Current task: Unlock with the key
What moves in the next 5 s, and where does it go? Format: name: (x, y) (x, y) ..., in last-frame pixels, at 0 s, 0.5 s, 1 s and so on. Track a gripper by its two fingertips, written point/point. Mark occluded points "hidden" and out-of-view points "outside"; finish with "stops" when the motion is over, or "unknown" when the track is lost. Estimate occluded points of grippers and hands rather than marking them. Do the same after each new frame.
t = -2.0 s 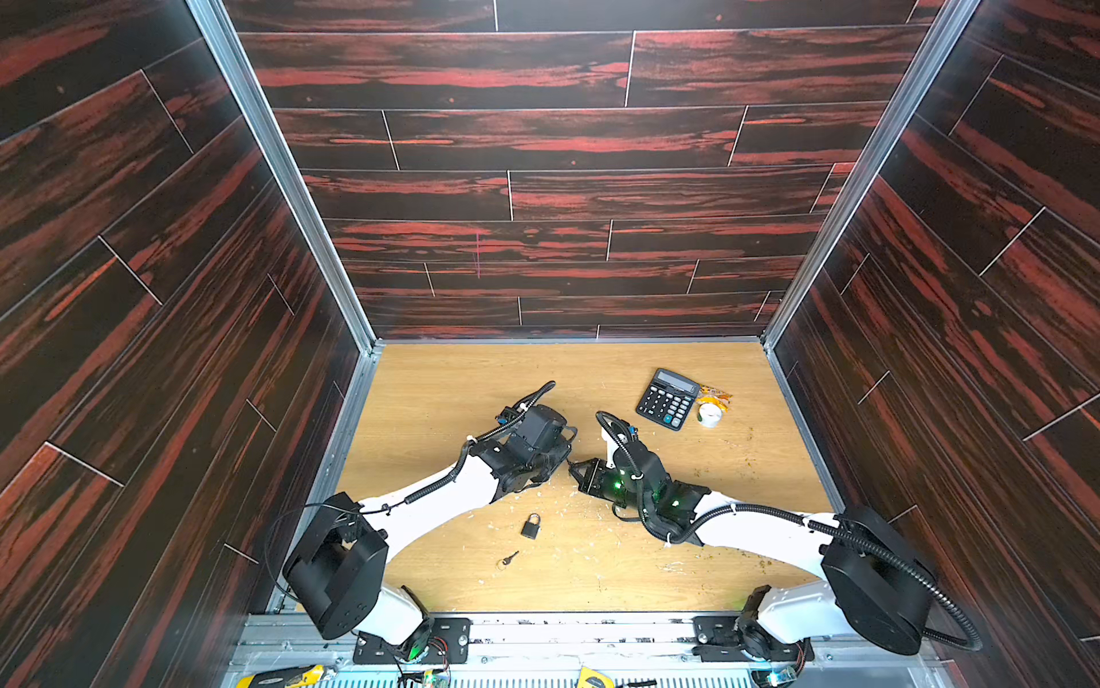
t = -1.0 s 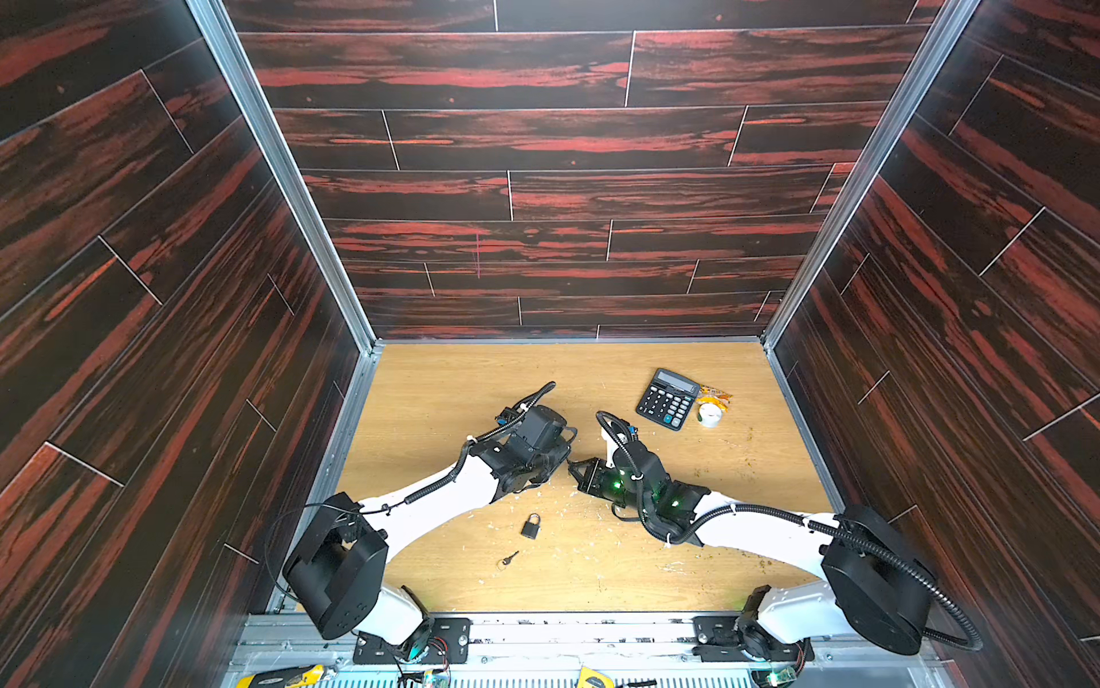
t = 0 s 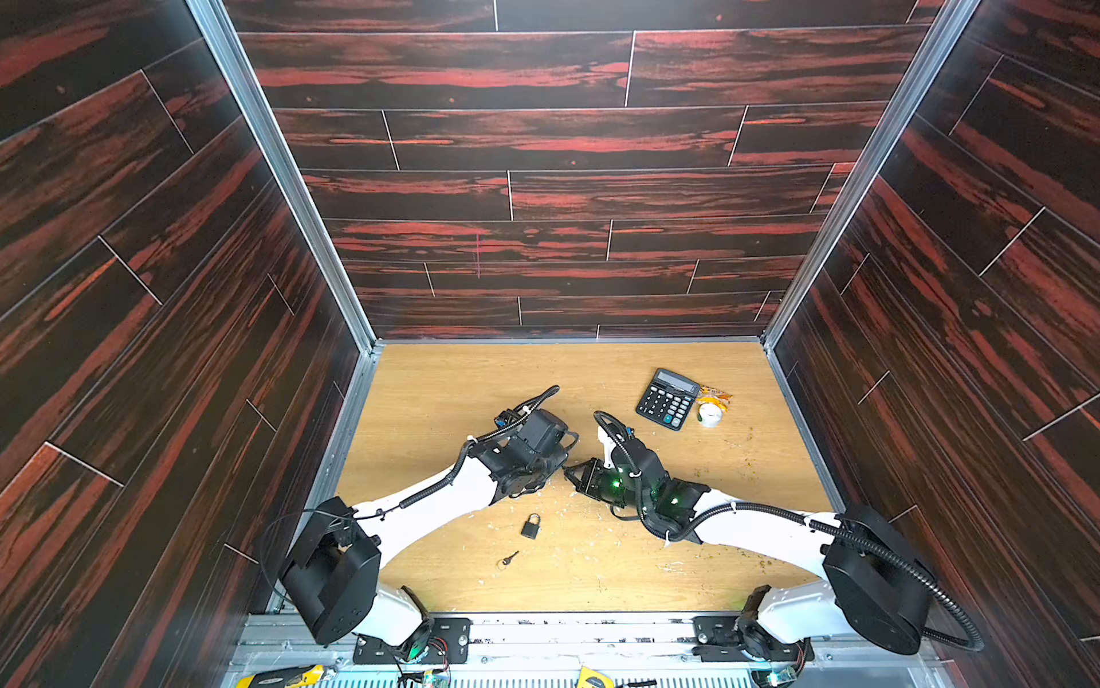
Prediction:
robot's left gripper: (549, 462)/(560, 452) (540, 468)/(551, 457) (542, 468)/(551, 456) (544, 467)/(551, 454) (549, 463)/(556, 450) (548, 456)/(553, 442) (551, 455)/(555, 442) (553, 458)/(557, 444) (545, 462)/(552, 449) (534, 461)/(543, 450) (533, 443)/(547, 442)
robot's right gripper: (567, 471)/(567, 471) (557, 477)/(558, 477) (558, 477)/(558, 477) (556, 471)/(557, 471) (558, 463)/(558, 463) (556, 454)/(556, 454) (558, 454)/(559, 454) (561, 457)/(561, 457) (557, 462)/(558, 462) (571, 464)/(581, 468) (589, 463)/(608, 466)

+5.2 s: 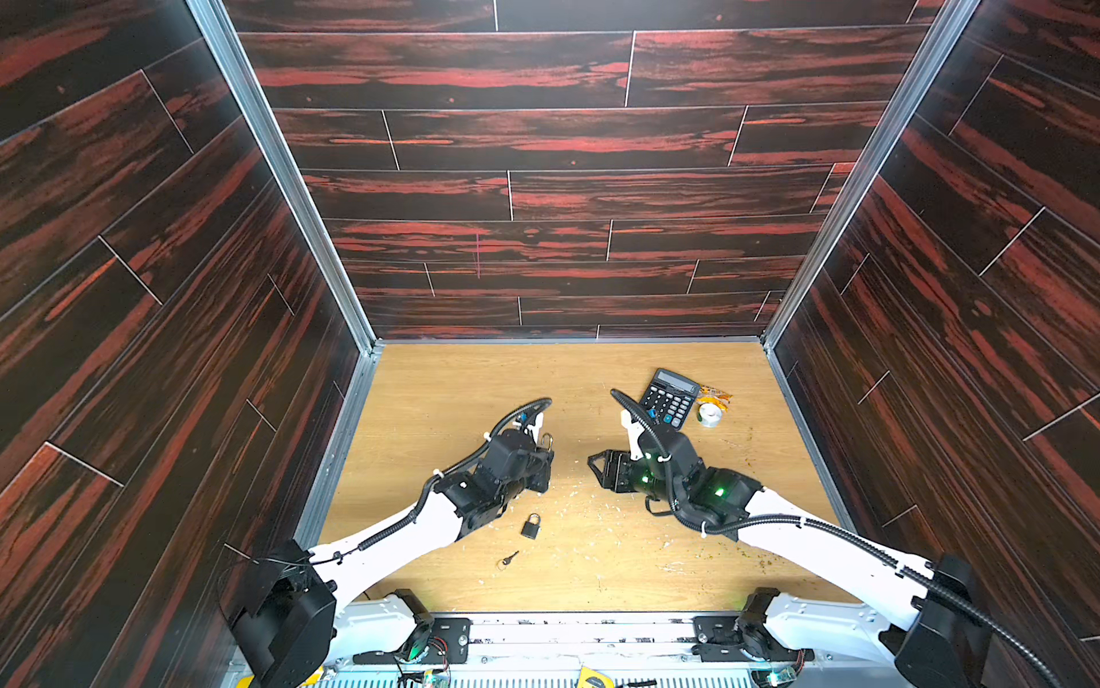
robot's left gripper: (538, 451)/(552, 455) (547, 452)/(559, 460) (552, 455)/(563, 465) (551, 455)/(563, 465) (551, 455)/(563, 465) (548, 452)/(560, 461) (530, 443)/(544, 448) (499, 458)/(513, 457) (484, 467)/(497, 464) (480, 469)/(493, 467) (475, 466)/(494, 461)
robot's right gripper: (589, 461)/(612, 461) (574, 456)/(598, 450) (562, 449)/(588, 442) (565, 442)/(591, 436) (572, 442)/(596, 435) (578, 457)/(601, 451) (597, 461)/(620, 459) (605, 477)/(628, 481) (603, 476)/(625, 481) stops

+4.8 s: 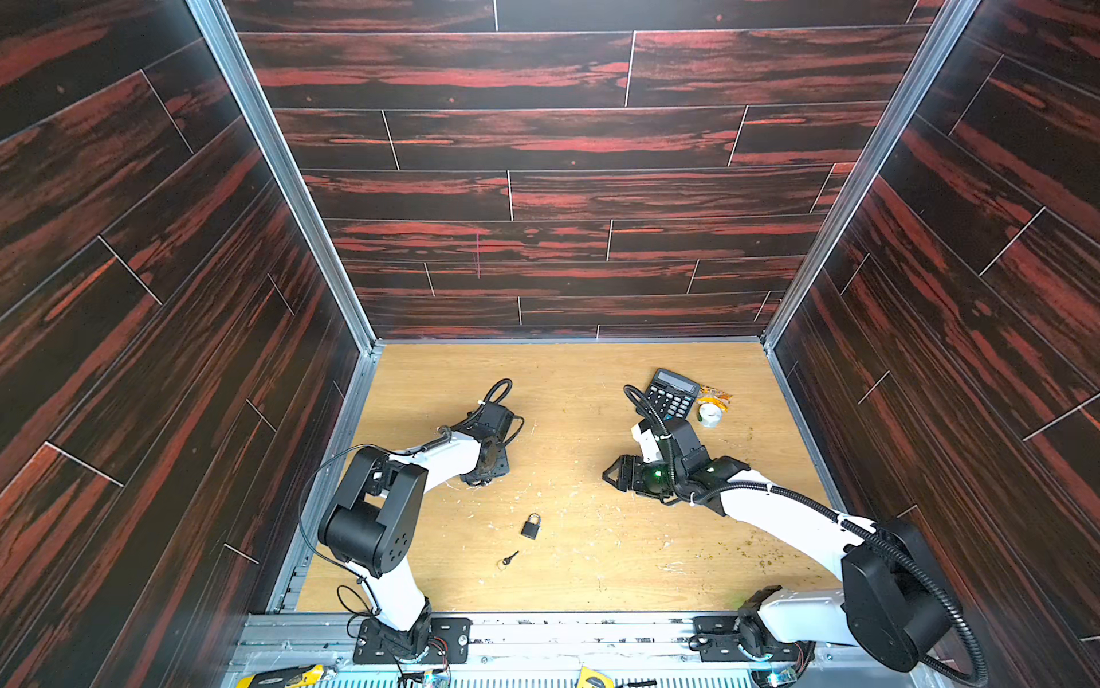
robot's left gripper: (477, 470)/(494, 467) (472, 460)/(492, 454) (459, 470)/(481, 463) (447, 473)/(468, 464) (432, 481)/(454, 471) (419, 485)/(442, 474) (407, 484)/(430, 472) (390, 489)/(414, 476) (386, 493)/(409, 478) (387, 493)/(409, 478) (379, 499)/(401, 482)
robot's right gripper: (604, 476)/(626, 482) (577, 497)/(601, 498) (544, 537)/(569, 535) (520, 546)/(544, 544) (500, 557)/(525, 553) (494, 567)/(519, 562) (490, 566)/(515, 561) (477, 560)/(502, 551) (491, 565)/(513, 552) (507, 566)/(527, 551) (490, 569)/(510, 552)

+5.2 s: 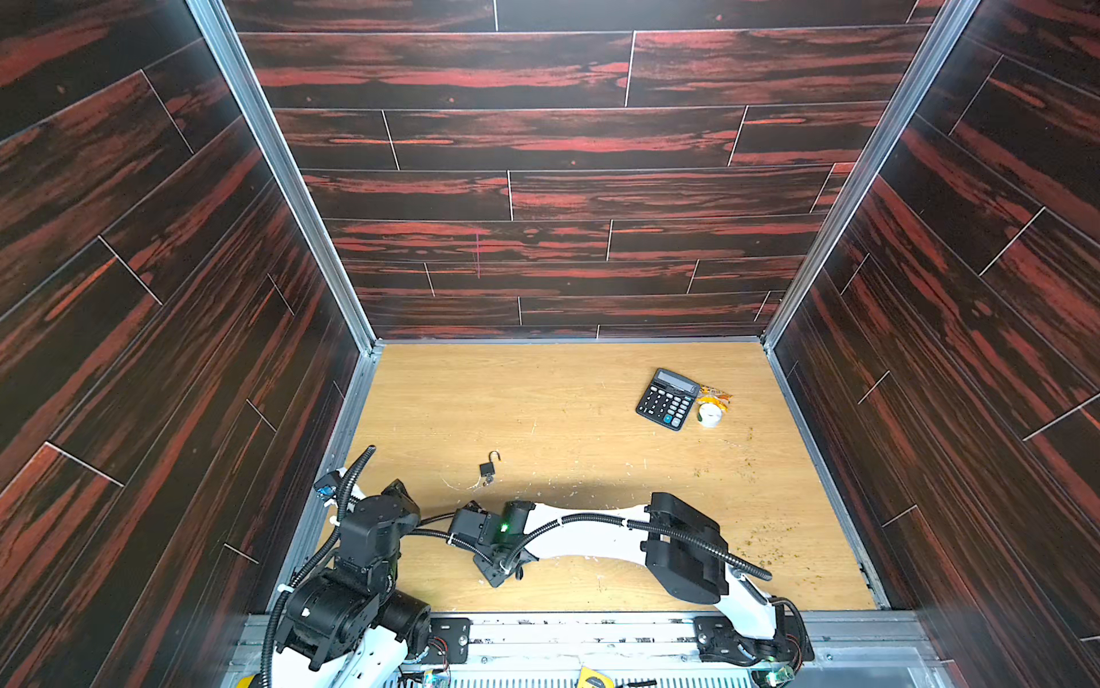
small key with dark head: hidden hidden hidden hidden hidden hidden hidden hidden (544, 519) (547, 498) (548, 483)
robot's left gripper: (379, 500)/(400, 483) (384, 500)/(405, 484) (388, 499)/(409, 482) (390, 497)/(411, 481) (392, 496)/(412, 480) (395, 496)/(415, 480) (403, 493)/(423, 477) (418, 487)/(439, 471) (456, 470)/(477, 455) (507, 454)/(524, 446) (534, 449)/(547, 446)
robot's right gripper: (494, 568)/(511, 553) (507, 563)/(520, 551) (504, 563)/(513, 554) (509, 556)/(512, 553) (509, 554)/(510, 554) (517, 552)/(518, 552) (533, 551)/(533, 551) (539, 544)/(539, 544) (549, 526)/(549, 526) (556, 492)/(556, 492) (552, 469)/(552, 469)

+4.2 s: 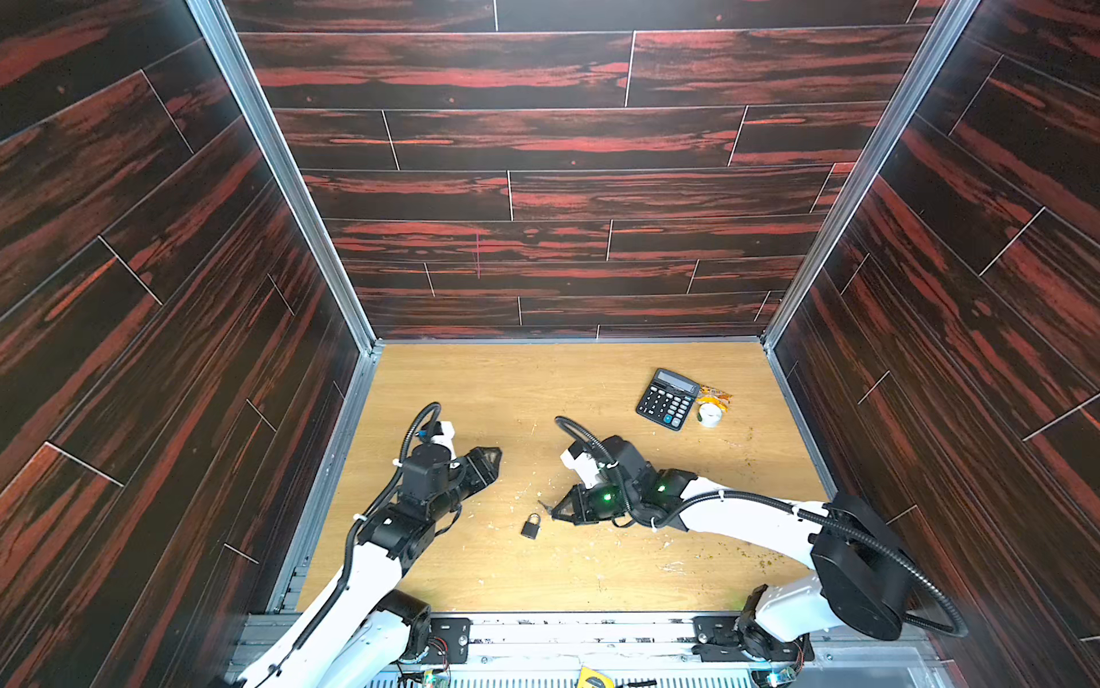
small key with dark head: (547, 507) (548, 492) (549, 476) (550, 461) (550, 460) (550, 458) (554, 453) (558, 449) stops
robot's left gripper: (480, 463)/(500, 452) (519, 448)/(534, 443) (541, 449)/(552, 447) (547, 445)/(554, 445) (549, 445)/(551, 445) (550, 443)/(551, 443) (552, 436)/(552, 436) (560, 433)/(560, 433) (565, 430)/(565, 430) stops
robot's right gripper: (553, 514)/(553, 514) (557, 480)/(557, 480) (553, 465)/(553, 465) (553, 465)/(553, 465) (553, 464)/(553, 464) (554, 463)/(555, 463) (560, 461)/(566, 460) (562, 458)/(567, 455) (558, 455)/(561, 453) stops

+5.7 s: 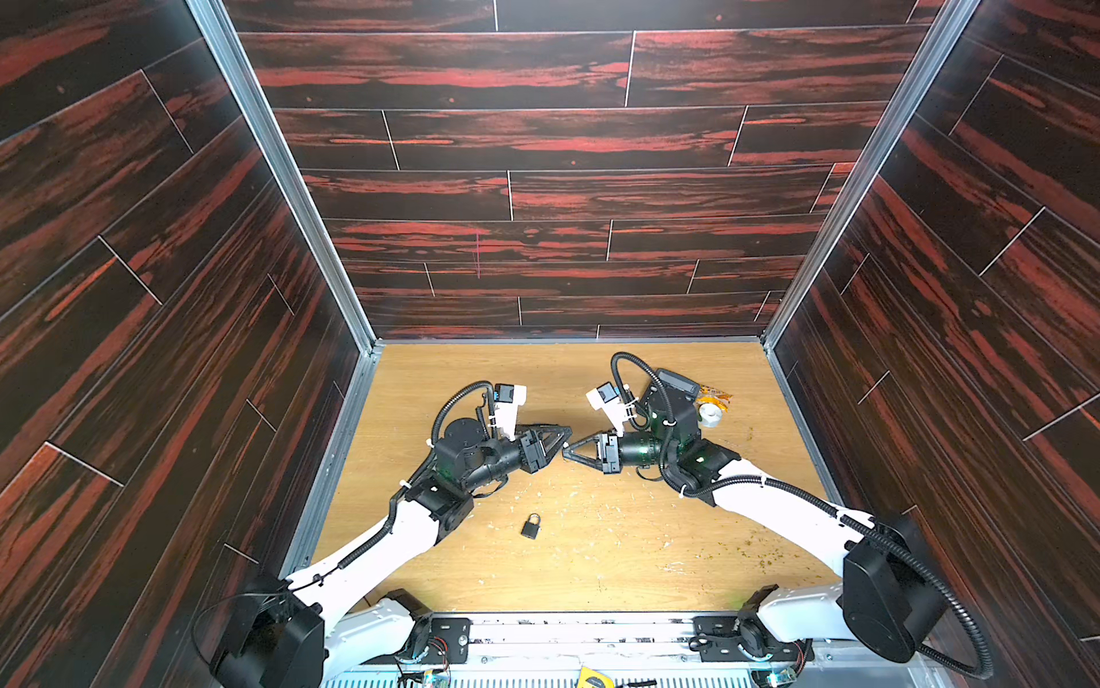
small key with dark head: (566, 449) (584, 481) (592, 497) (592, 503) (593, 501) (593, 502) (593, 502) (595, 504) (585, 508) (569, 497) (559, 487)
robot's left gripper: (560, 428)/(570, 430) (516, 452)/(540, 448) (493, 500)/(522, 496) (506, 524)/(535, 524) (516, 524)/(542, 528) (523, 527)/(543, 532) (528, 527)/(543, 530) (527, 527)/(541, 530) (540, 483)/(555, 480) (549, 468)/(562, 461) (552, 464)/(565, 458)
robot's right gripper: (564, 452)/(564, 452) (586, 487)/(586, 487) (593, 507)/(594, 507) (592, 511)/(592, 511) (593, 508)/(594, 509) (594, 509)/(594, 509) (594, 508)/(594, 508) (596, 511)/(597, 511) (594, 512)/(595, 512) (569, 507)/(570, 507) (560, 494)/(561, 494)

